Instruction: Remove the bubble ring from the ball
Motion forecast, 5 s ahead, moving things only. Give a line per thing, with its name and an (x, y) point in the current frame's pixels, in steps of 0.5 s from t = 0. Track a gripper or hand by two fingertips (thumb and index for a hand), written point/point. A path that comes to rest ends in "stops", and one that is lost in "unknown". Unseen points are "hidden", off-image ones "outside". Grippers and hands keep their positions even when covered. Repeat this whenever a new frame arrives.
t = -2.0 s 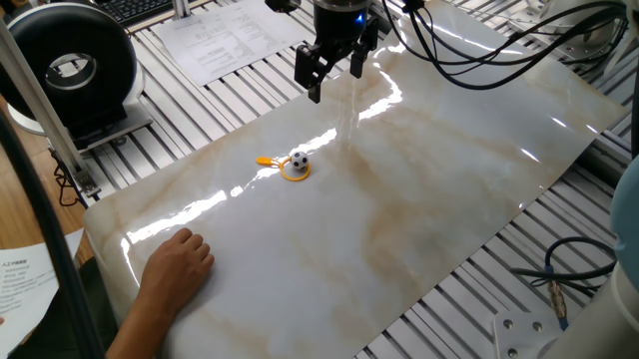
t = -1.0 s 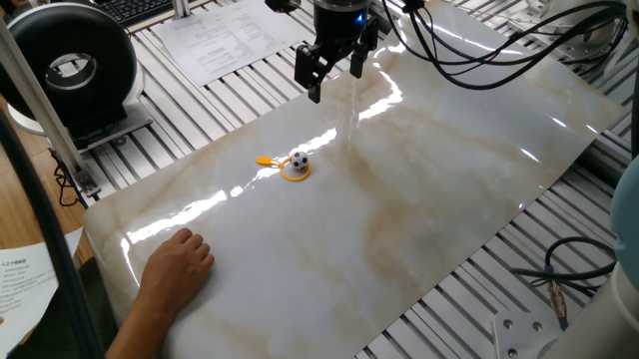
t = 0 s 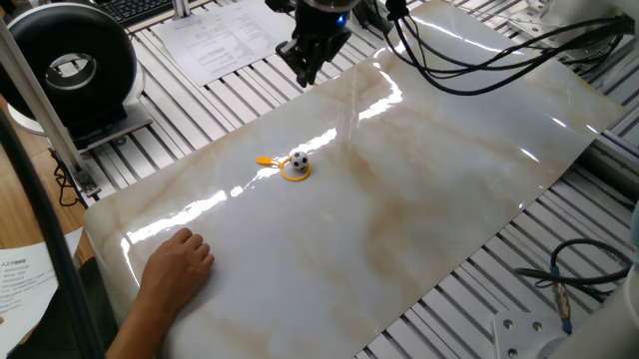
gripper: (302, 85)/(303, 84) (295, 97)/(295, 96) (280, 113)/(281, 113) (279, 121)/(280, 121) (283, 120)/(287, 117) (283, 123)/(295, 110) (263, 138)/(276, 122) (254, 150)/(266, 133) (257, 155)/(270, 138) (252, 166)/(265, 148) (256, 173)/(266, 157)

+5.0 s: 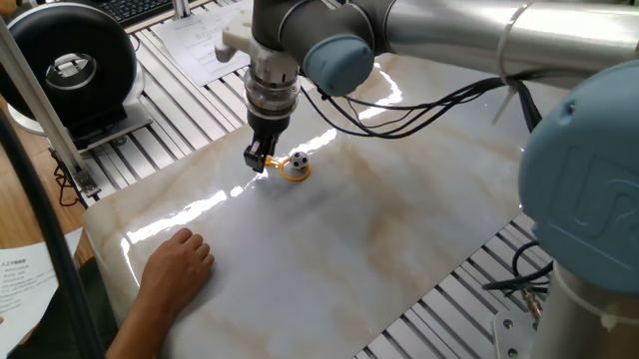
orange bubble ring: (286, 168) (286, 168) (287, 166) (292, 158) (296, 149) (304, 131) (306, 121) (302, 121) (302, 130) stops
small soccer ball: (300, 160) (300, 160) (303, 161) (313, 163) (323, 162) (336, 158) (334, 158) stops
hand on the right: (166, 247)/(188, 230) (166, 247)/(188, 230) (166, 247)/(188, 230) (166, 247)/(188, 230) (166, 247)/(188, 230) (167, 245)/(189, 230) (171, 240)/(191, 225) (181, 233)/(197, 222) (185, 228)/(201, 218) (185, 216)/(201, 206) (187, 192)/(200, 183)
gripper: (255, 172)/(265, 157) (260, 171)/(268, 158) (262, 167)/(263, 166) (269, 156)/(269, 156) (274, 144)/(274, 144) (284, 128)/(284, 128) (282, 122)/(282, 121) (278, 130)/(281, 115) (280, 129)/(281, 120) (293, 117)/(293, 116) (306, 122)/(307, 121)

